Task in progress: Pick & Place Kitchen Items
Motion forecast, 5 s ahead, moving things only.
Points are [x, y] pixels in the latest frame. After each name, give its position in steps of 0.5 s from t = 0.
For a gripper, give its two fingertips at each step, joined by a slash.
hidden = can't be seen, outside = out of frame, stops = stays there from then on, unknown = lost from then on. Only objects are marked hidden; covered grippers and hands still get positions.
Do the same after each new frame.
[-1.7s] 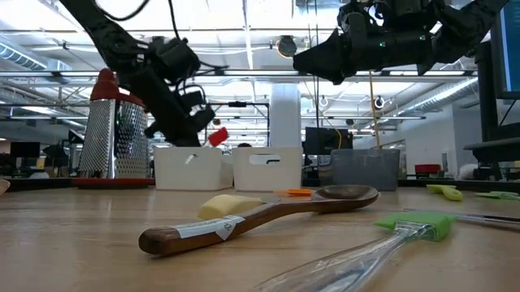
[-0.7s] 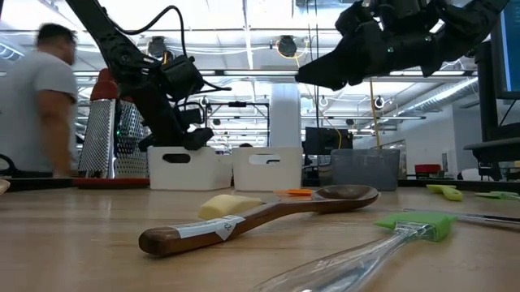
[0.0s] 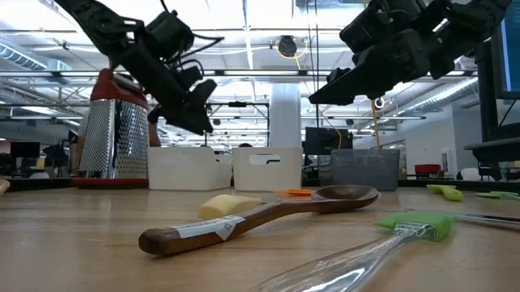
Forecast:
orange brush with clear handle: [315, 193] [315, 193] [315, 193] [315, 193] [315, 193] [315, 193] [306, 153] [295, 107] [284, 84] [281, 81] [283, 89]
robot's left gripper: [206, 132]/[214, 129] [227, 104]/[233, 101] [230, 99]/[236, 96] [230, 99]/[236, 96] [230, 99]/[236, 96] [231, 98]/[236, 94] [235, 94]/[239, 89] [239, 88]/[245, 78] [247, 80]/[252, 70] [251, 68]/[253, 64] [251, 68]/[251, 68]
robot's right gripper: [327, 90]/[315, 97] [323, 101]/[314, 108] [311, 163]/[310, 161] [313, 192]/[312, 187] [320, 204]/[319, 202] [317, 200]/[316, 199] [304, 148]/[302, 148] [288, 99]/[288, 96] [276, 80]/[277, 78] [272, 72]/[274, 69] [271, 73]/[275, 69]

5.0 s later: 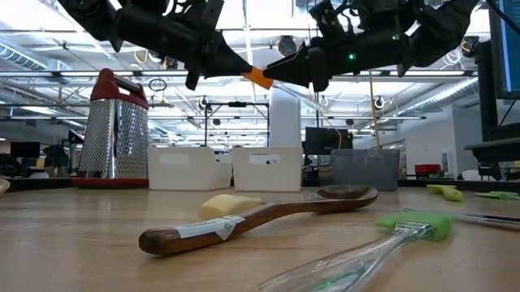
orange brush with clear handle: [283, 89] [238, 106] [194, 122] [193, 138] [192, 153] [191, 165] hidden hidden hidden hidden hidden
robot's left gripper: [251, 68]/[251, 68] [219, 64]/[219, 64] [177, 98]/[177, 98] [177, 129]/[177, 129] [178, 155]/[179, 155] [177, 154]/[181, 156] [175, 152]/[184, 157] [177, 148]/[186, 153] [197, 124]/[206, 126] [204, 120]/[214, 119] [211, 113]/[220, 110]
robot's right gripper: [271, 73]/[275, 69] [272, 76]/[274, 69] [275, 88]/[275, 81] [275, 88]/[275, 81] [275, 88]/[275, 82] [275, 90]/[276, 84] [284, 111]/[283, 105] [295, 129]/[292, 122] [305, 135]/[298, 127] [377, 83]/[342, 99] [411, 101]/[355, 125]

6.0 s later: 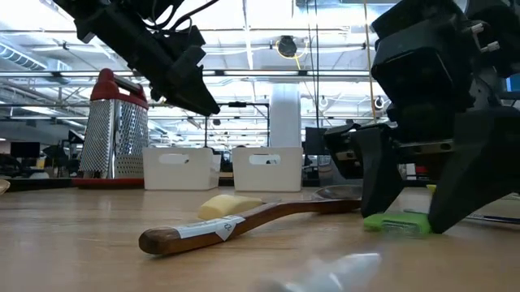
green brush with clear handle: [361, 255] [279, 202] [282, 156] [270, 127] [264, 136] [263, 134] [264, 132] [259, 126] [238, 125] [206, 135] [188, 149]
robot's left gripper: [212, 113]/[219, 110] [212, 113]/[220, 110] [229, 94]/[236, 86] [241, 80]/[244, 71] [240, 119]/[242, 119] [239, 137]/[240, 138] [240, 137]/[240, 137] [240, 133]/[240, 133] [211, 107]/[211, 107] [181, 131]/[181, 131] [172, 152]/[173, 152]
robot's right gripper: [436, 246]/[387, 238] [404, 244]/[399, 243] [362, 144]/[358, 144] [307, 140]/[306, 140] [303, 140]/[302, 139] [301, 138]/[300, 137] [301, 138]/[300, 136] [297, 133]/[295, 128] [315, 134]/[313, 127] [322, 141]/[320, 134] [324, 143]/[322, 136]

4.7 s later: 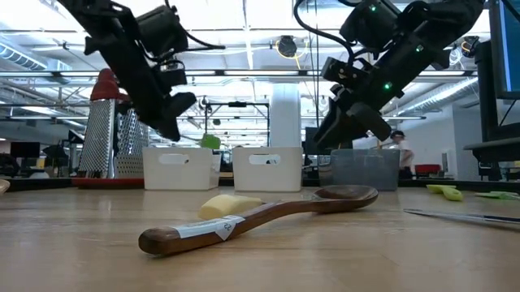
green brush with clear handle: [193, 140] [184, 156] hidden hidden hidden hidden hidden hidden hidden hidden hidden
robot's left gripper: [178, 142]/[179, 142] [169, 154]/[170, 154] [167, 154]/[170, 155] [169, 153]/[173, 153] [170, 152]/[174, 153] [176, 150]/[181, 151] [179, 150]/[183, 150] [187, 144]/[191, 144] stops
robot's right gripper: [323, 142]/[321, 135] [324, 143]/[322, 136] [324, 143]/[322, 137] [324, 142]/[323, 137] [391, 130]/[382, 126] [404, 123]/[406, 128] [468, 142]/[481, 143] [490, 172]/[508, 171] [487, 190]/[505, 189] [452, 175]/[465, 175] [485, 170]/[503, 167]

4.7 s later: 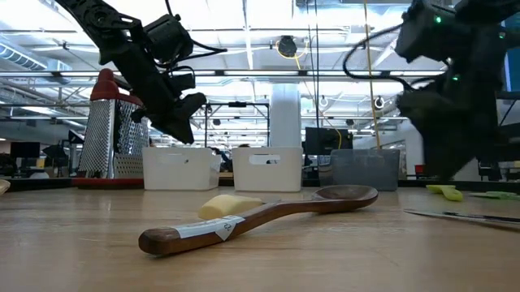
green spatula with clear handle: [502, 196] [502, 196] [499, 195] [494, 191] [423, 141] [352, 91] [294, 50] [285, 50] [276, 54] [265, 70] [257, 83]
lime green handled utensil: [445, 191] [445, 191] [445, 191] [444, 191] [433, 191] [421, 191] [412, 191] stops
robot's left gripper: [190, 142]/[194, 142] [190, 142]/[194, 142] [190, 142]/[194, 142] [190, 142]/[194, 142] [198, 137]/[202, 137] [234, 105]/[237, 102] [264, 69]/[266, 65] [272, 73]/[279, 63] [285, 66]/[292, 58] [286, 77]/[287, 76] [262, 103]/[263, 103]
robot's right gripper: [436, 168]/[449, 170] [499, 179]/[518, 176] [502, 198]/[518, 196] [477, 186]/[485, 185] [391, 137]/[395, 140] [317, 59]/[318, 62] [287, 40]/[289, 44] [279, 39]/[280, 43] [275, 32]/[276, 36] [273, 42]/[275, 47] [275, 79]/[280, 83]

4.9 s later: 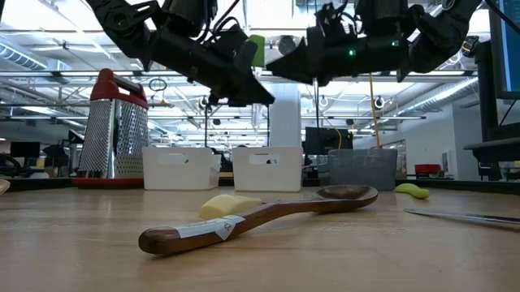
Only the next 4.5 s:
robot's left gripper: [272, 100]/[273, 100] [230, 122]/[231, 122] [205, 158]/[206, 158] [194, 173]/[199, 172] [200, 168]/[208, 166] [219, 143]/[226, 141] [229, 105]/[235, 100] [202, 113]/[208, 103] [31, 141]/[52, 136] outside
robot's right gripper: [274, 71]/[279, 75] [282, 105]/[286, 108] [284, 112]/[288, 115] [291, 126]/[295, 128] [294, 129]/[295, 127] [315, 132]/[312, 128] [331, 122]/[324, 120] [330, 121]/[324, 120] [327, 118]/[322, 117] [319, 107]/[314, 106]

